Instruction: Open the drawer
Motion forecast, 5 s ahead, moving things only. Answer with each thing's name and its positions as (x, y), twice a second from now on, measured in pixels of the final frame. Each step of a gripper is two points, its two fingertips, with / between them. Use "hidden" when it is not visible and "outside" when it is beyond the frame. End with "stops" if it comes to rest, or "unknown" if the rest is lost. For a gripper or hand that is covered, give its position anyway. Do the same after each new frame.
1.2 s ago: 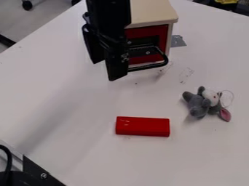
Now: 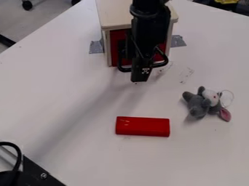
red drawer with black handle: (139, 47) (139, 47) (139, 47) (139, 47) (139, 49) (141, 54) (143, 60) (145, 64) stops
black robot gripper: (139, 81)/(132, 59) (145, 81)/(139, 59) (155, 83)/(149, 62) (154, 81)/(150, 68) (152, 79)/(150, 72) (156, 90)/(154, 83) (160, 102)/(157, 95) (162, 108)/(159, 100) (160, 93)/(153, 81) (158, 77)/(147, 62) (146, 71)/(132, 53)

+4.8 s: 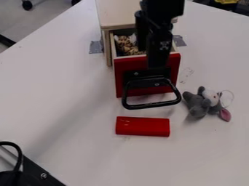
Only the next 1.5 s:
black robot gripper: (156, 68)/(143, 50) (130, 76)/(115, 58) (115, 83)/(100, 61) (118, 88)/(104, 59)

